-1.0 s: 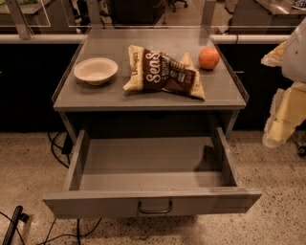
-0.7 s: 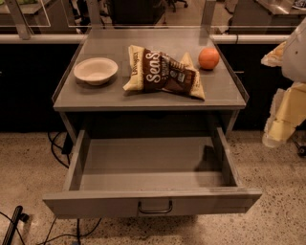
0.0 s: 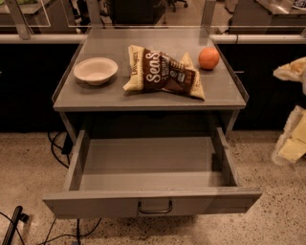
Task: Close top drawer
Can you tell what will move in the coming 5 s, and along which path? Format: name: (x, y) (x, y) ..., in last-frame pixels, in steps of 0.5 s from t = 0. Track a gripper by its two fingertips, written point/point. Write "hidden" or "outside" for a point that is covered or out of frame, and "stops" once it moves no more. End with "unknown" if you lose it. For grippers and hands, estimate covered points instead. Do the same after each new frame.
gray drawer with metal handle: (152, 166) (152, 166) (152, 166) (152, 166) (152, 166) (152, 166) (152, 166) (152, 166) (152, 166) (152, 163) (152, 154)
white robot gripper with yellow fingers: (274, 73)/(278, 161) (248, 111)/(247, 171) (217, 159)/(215, 176) (217, 171)/(216, 183) (217, 183)/(217, 190) (212, 194)/(212, 198) (196, 203)/(196, 208) (186, 209)/(185, 214) (186, 210)/(185, 214) (190, 202)/(183, 221) (199, 180)/(179, 237)

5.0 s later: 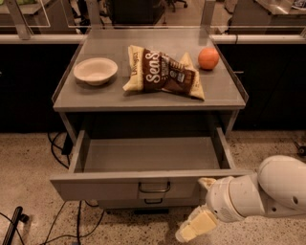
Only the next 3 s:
gray drawer with metal handle: (152, 154) (152, 148) (152, 142) (151, 138) (151, 134) (151, 131) (151, 127)
white robot gripper with yellow fingers: (199, 180)/(179, 237) (191, 175)/(176, 213) (182, 169)/(174, 188) (188, 157)/(180, 173) (194, 145)/(186, 158) (194, 137)/(179, 167) (186, 129)/(170, 157)

